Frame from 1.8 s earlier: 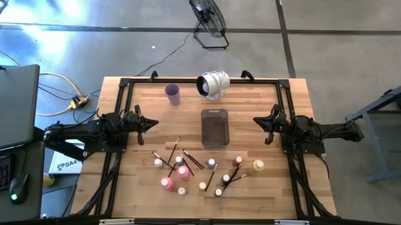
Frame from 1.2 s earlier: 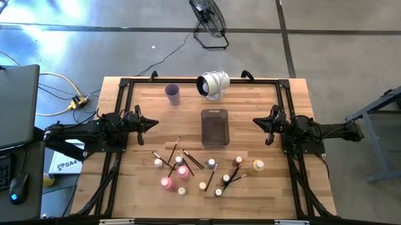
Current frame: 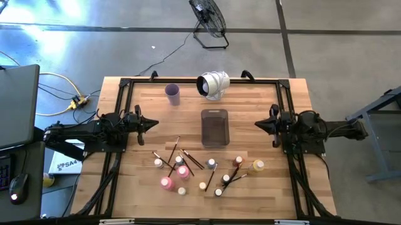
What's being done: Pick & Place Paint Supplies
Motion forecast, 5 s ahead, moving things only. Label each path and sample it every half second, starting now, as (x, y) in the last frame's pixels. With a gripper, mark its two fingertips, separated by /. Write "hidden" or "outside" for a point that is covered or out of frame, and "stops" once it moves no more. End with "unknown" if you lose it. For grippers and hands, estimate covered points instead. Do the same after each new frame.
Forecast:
robot's right gripper: (254, 123)/(254, 123) (250, 124)/(250, 123) (260, 126)/(259, 126) (261, 141)/(261, 141) (265, 145)/(265, 145) (267, 153)/(267, 153) (265, 151)/(265, 151) (264, 160)/(265, 153) (261, 165)/(262, 157) stops

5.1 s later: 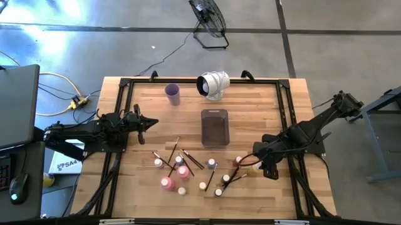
robot's right gripper: (259, 167)/(259, 159) (259, 166)/(259, 158) (261, 162)/(261, 154) (257, 162)/(258, 156) (257, 160)/(257, 156) (249, 159)/(249, 155) (250, 161)/(250, 157) (256, 161)/(257, 157) (262, 165)/(263, 161) (261, 158)/(261, 155) (260, 156)/(260, 154)

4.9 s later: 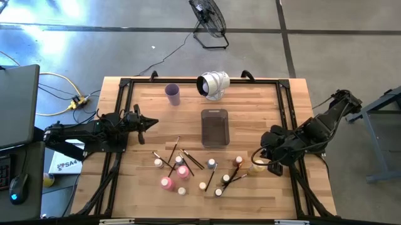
robot's right gripper: (260, 156)/(260, 155) (258, 155)/(259, 153) (261, 165)/(263, 155) (260, 166)/(263, 155) (259, 170)/(262, 158) (258, 169)/(261, 157) (258, 169)/(261, 157) (259, 169)/(261, 160) stops

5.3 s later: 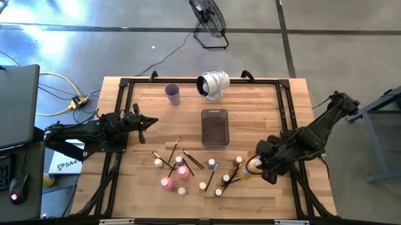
yellow paint bottle: (251, 169) (239, 154) (227, 138) (219, 127) (219, 122) (219, 117) stops
robot's right gripper: (256, 167)/(257, 162) (243, 156)/(243, 152) (230, 132)/(231, 128) (223, 119)/(224, 115) (221, 117)/(222, 113) (222, 115)/(223, 111) (222, 116)/(224, 113) (220, 117)/(223, 110) (229, 117)/(231, 111) (241, 119)/(241, 117) (247, 123)/(247, 123)

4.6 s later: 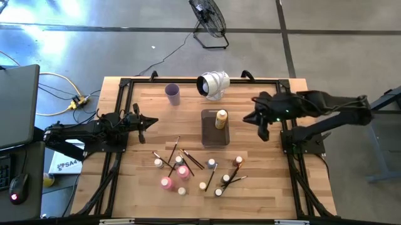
robot's right gripper: (242, 120)/(242, 120) (246, 123)/(246, 123) (237, 135)/(237, 135) (230, 142)/(230, 142) (233, 148)/(233, 148) (233, 148)/(233, 148) (233, 146)/(233, 146) (233, 143)/(233, 143) (232, 138)/(232, 138) (232, 138)/(232, 138) (233, 133)/(233, 133)

